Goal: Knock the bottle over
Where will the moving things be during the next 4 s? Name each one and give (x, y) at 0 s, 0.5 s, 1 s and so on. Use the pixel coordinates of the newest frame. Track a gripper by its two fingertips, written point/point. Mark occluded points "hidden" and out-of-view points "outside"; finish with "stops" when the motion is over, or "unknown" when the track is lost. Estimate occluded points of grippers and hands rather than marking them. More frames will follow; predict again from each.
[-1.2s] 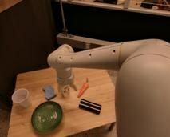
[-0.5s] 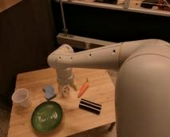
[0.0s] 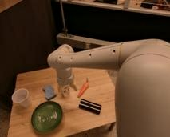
robot's right gripper: (59, 90)/(76, 88) (59, 90)/(76, 88) (59, 90)/(76, 88) (61, 87)/(78, 86) (55, 77)/(75, 75) (51, 60)/(64, 59) (61, 53)/(62, 53) (61, 63)/(62, 63) (62, 72)/(63, 72)

